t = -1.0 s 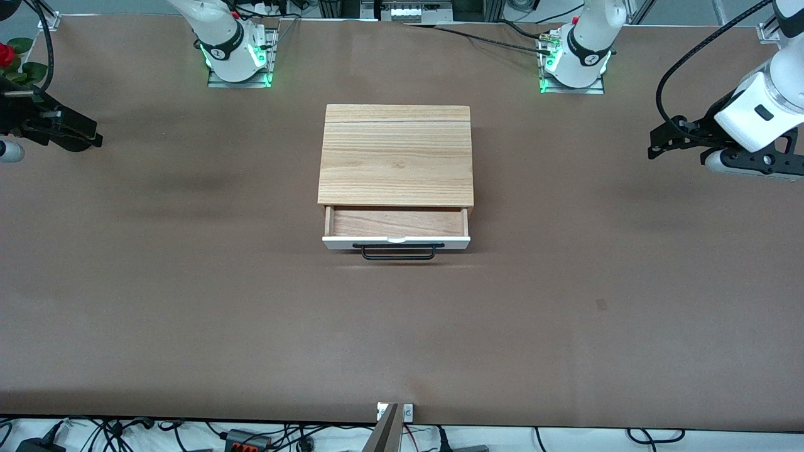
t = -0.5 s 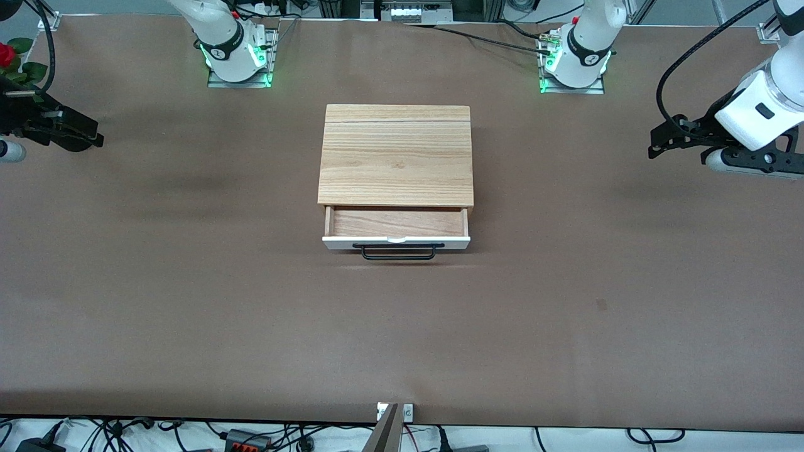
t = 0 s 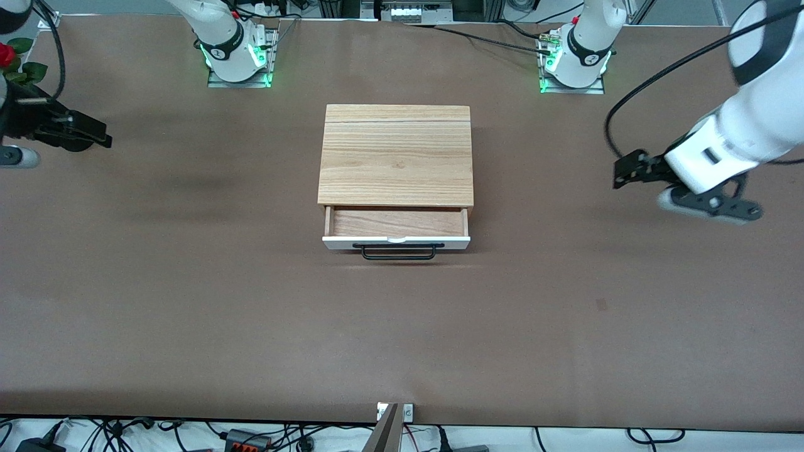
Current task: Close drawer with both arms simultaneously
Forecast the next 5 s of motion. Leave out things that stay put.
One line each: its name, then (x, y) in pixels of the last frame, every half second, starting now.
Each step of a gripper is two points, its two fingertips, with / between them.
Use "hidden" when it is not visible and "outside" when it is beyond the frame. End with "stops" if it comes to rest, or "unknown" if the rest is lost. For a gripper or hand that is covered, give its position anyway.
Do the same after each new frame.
white-fronted wooden drawer: (397, 208) (397, 208) (397, 208) (397, 208) (397, 205) (397, 196) (397, 185) (397, 179) stops
robot's left gripper: (615, 185)/(662, 195) (563, 223)/(607, 232) (484, 257)/(524, 265) (450, 256)/(483, 261) (439, 243)/(472, 250) (440, 234)/(473, 243) (442, 225)/(474, 235) (443, 222)/(475, 233) (445, 220)/(476, 231) (446, 221)/(478, 232) (460, 236)/(493, 246)
robot's right gripper: (61, 142)/(108, 143) (164, 193)/(202, 188) (246, 252)/(279, 246) (306, 271)/(340, 270) (324, 264)/(357, 262) (326, 242)/(359, 240) (326, 227)/(358, 225) (326, 221)/(359, 219) (326, 221)/(359, 219) (326, 221)/(359, 219) (317, 226)/(352, 222)

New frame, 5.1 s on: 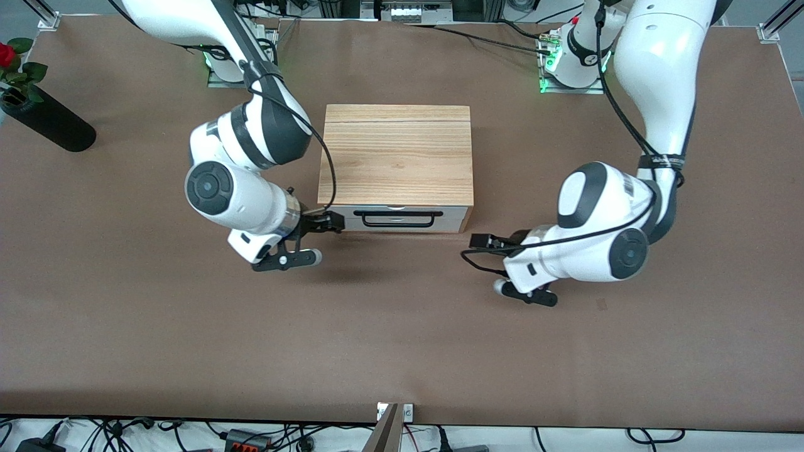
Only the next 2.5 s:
robot's left gripper: (469, 243)/(502, 253) (504, 256)/(540, 265) (543, 256)/(581, 264) (607, 243)/(651, 249) (659, 205)/(707, 209) (660, 182)/(709, 184)
robot's right gripper: (301, 234)/(338, 228) (207, 232)/(252, 231) (98, 183)/(149, 184) (80, 174)/(129, 172) (58, 157)/(108, 157) (59, 157)/(109, 157)

